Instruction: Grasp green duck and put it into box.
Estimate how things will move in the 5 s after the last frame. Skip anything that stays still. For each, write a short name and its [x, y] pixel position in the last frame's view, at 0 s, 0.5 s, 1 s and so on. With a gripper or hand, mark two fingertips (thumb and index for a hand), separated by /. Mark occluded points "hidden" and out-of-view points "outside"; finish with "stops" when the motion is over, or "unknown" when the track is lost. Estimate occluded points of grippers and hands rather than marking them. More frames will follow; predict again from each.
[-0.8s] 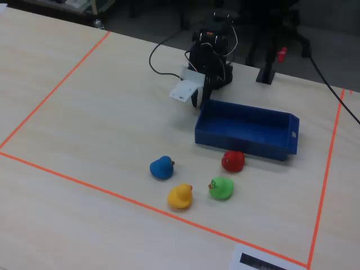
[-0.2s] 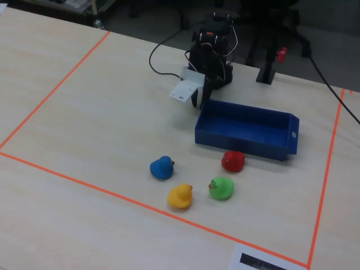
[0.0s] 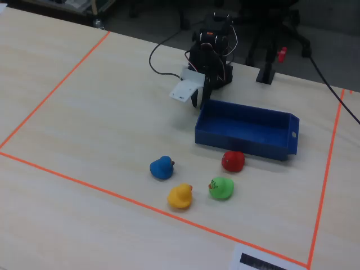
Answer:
human hand: outside outside outside outside outside [107, 21]/[102, 28] [80, 27]/[67, 32] [47, 35]/[24, 37] [31, 48]/[4, 48] stops
gripper: [197, 109]/[199, 110] [197, 109]/[199, 110] [196, 109]/[199, 110] [196, 109]/[197, 109] [176, 99]/[181, 101] [154, 56]/[176, 59] [182, 98]/[207, 99] [211, 152]/[236, 159] [221, 168]/[245, 176] [213, 176]/[237, 184] [208, 182]/[230, 189]

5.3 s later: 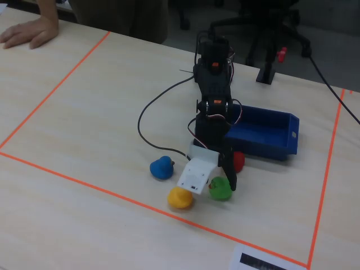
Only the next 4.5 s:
green rubber duck: [220, 188] [214, 179] [199, 41] [225, 55] [241, 104] [245, 120] [244, 129] stops
gripper: [208, 186]/[230, 193] [207, 180]/[211, 182] [188, 41]/[194, 39] [214, 76]/[218, 75] [239, 104]/[243, 104] [229, 123]/[245, 127] [188, 62]/[188, 62] [179, 57]/[179, 57] [183, 111]/[183, 111] [194, 108]/[195, 108]

